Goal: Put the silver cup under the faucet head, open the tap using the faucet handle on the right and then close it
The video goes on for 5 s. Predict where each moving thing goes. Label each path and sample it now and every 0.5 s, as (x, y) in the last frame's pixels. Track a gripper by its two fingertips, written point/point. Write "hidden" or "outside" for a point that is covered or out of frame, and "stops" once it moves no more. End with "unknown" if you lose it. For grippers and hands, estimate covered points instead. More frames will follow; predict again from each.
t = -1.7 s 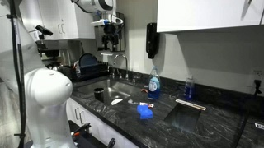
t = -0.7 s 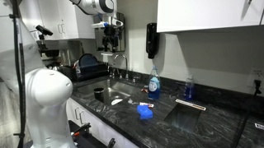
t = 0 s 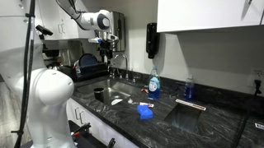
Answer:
gripper: (110, 64)/(104, 62) (106, 72)/(100, 70) (105, 73)/(99, 71) (99, 73)/(92, 71) (100, 78)/(93, 76) (97, 84)/(90, 81) (99, 87)/(92, 84) (101, 89)/(94, 86) (104, 91)/(97, 88) (105, 93)/(99, 90) (103, 94)/(99, 92)

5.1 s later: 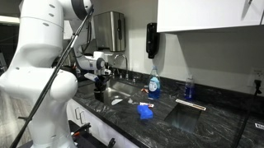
silver cup: (99, 95) (96, 94) (96, 89) (100, 87) (107, 89) (110, 89) (111, 90) (112, 89) stops
gripper: (103, 94)/(99, 92) (99, 92)/(98, 92) (95, 85)/(95, 85) (102, 84)/(101, 84) (111, 85)/(110, 85) (112, 85)/(112, 85) (113, 86)/(113, 86) (114, 85)/(114, 85) (115, 85)/(114, 85) (115, 85)/(114, 85) (117, 85)/(113, 84)

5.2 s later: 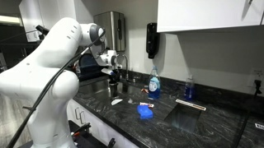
gripper: (117, 85)/(112, 83) (117, 83)/(112, 81) (116, 77)/(111, 75) (112, 71)/(106, 70) (110, 65)/(103, 64) (113, 61)/(106, 61) (120, 60)/(113, 62) (122, 60)/(115, 62) (124, 63)/(117, 65) (131, 65)/(123, 67) (140, 65)/(131, 68)

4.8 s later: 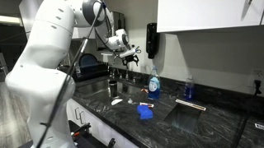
gripper: (137, 66)/(129, 68) (140, 65)/(131, 68) (140, 65)/(132, 69) (140, 67)/(133, 71) (142, 69)/(135, 73) (142, 71)/(135, 75) (142, 72)/(136, 77) (142, 73)/(137, 78) (141, 74)/(136, 78) (141, 75)/(135, 78) (139, 76)/(133, 78)

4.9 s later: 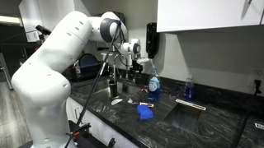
gripper: (140, 76)/(133, 78) (139, 76)/(133, 78) (141, 73)/(134, 76) (141, 70)/(134, 73) (137, 71)/(129, 72) (136, 72)/(127, 73) (135, 75)/(127, 76) (138, 77)/(130, 79) (141, 76)/(134, 80) (141, 75)/(134, 80) (141, 71)/(134, 75)

